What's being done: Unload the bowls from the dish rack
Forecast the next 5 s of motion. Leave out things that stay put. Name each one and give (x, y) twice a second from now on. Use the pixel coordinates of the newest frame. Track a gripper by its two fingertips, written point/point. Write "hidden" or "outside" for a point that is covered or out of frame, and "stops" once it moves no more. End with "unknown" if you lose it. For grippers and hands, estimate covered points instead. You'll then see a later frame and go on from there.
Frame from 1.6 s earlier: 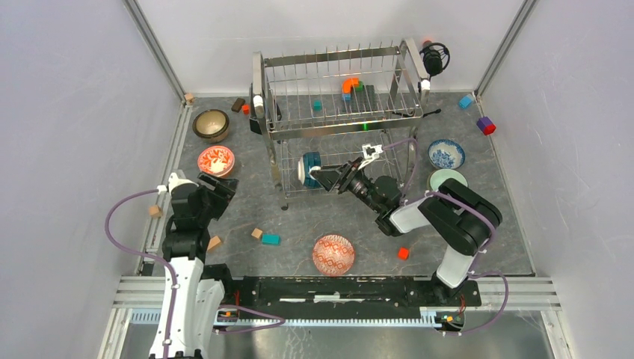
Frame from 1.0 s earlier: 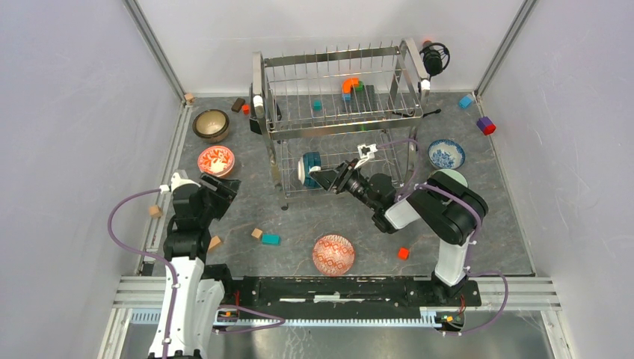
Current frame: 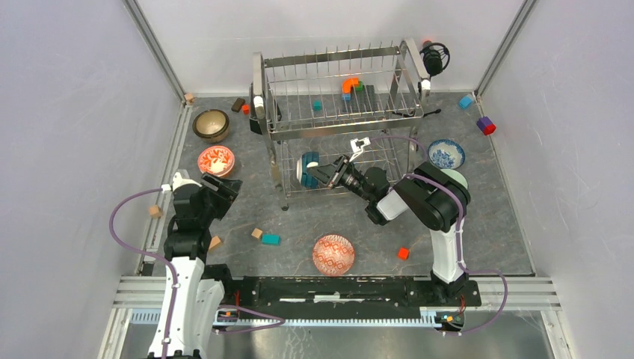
teal bowl with white interior: (308, 170) (309, 170) (310, 171) (308, 173) (304, 177) (312, 185) (336, 205) (358, 216) (363, 217) (332, 223) (321, 231)
robot's left gripper: (230, 197)/(240, 182) (230, 197)/(240, 182) (230, 197)/(240, 182) (230, 197)/(240, 182) (230, 197)/(240, 182) (230, 197)/(240, 182) (230, 200)/(241, 183) (234, 204)/(247, 185) (242, 202)/(259, 190) (250, 209)/(268, 202) (254, 210)/(272, 206)
robot's right gripper: (307, 170)/(307, 170) (307, 168)/(308, 168) (309, 169)/(309, 169) (306, 169)/(307, 170) (302, 174)/(302, 174) (310, 182)/(310, 182) (335, 211)/(335, 210) (349, 235)/(350, 234) (357, 234)/(358, 233) (322, 245)/(323, 243) (320, 250)/(320, 249)

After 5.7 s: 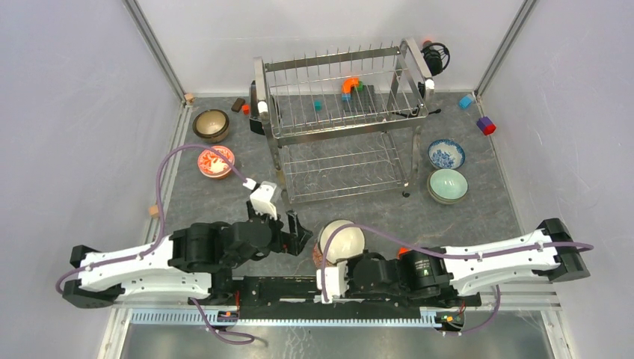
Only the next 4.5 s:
teal bowl with white interior: (341, 242) (342, 258) (339, 265) (332, 265) (322, 260) (296, 229) (261, 207) (254, 198) stops
robot's left gripper: (285, 224)/(311, 232) (298, 240)/(325, 253) (303, 247)/(327, 260) (316, 251)/(319, 253) (307, 251)/(307, 251) (277, 224)/(277, 224) (240, 212)/(240, 212) (236, 208)/(236, 208) (236, 205)/(236, 205) (235, 209)/(241, 205)
robot's right gripper: (338, 262)/(338, 260) (344, 279)/(344, 278) (339, 284)/(339, 283) (338, 285)/(337, 283) (335, 294)/(329, 272) (336, 285)/(337, 249) (336, 286)/(340, 252) (335, 285)/(344, 251) (333, 283)/(343, 249) (336, 280)/(347, 246)

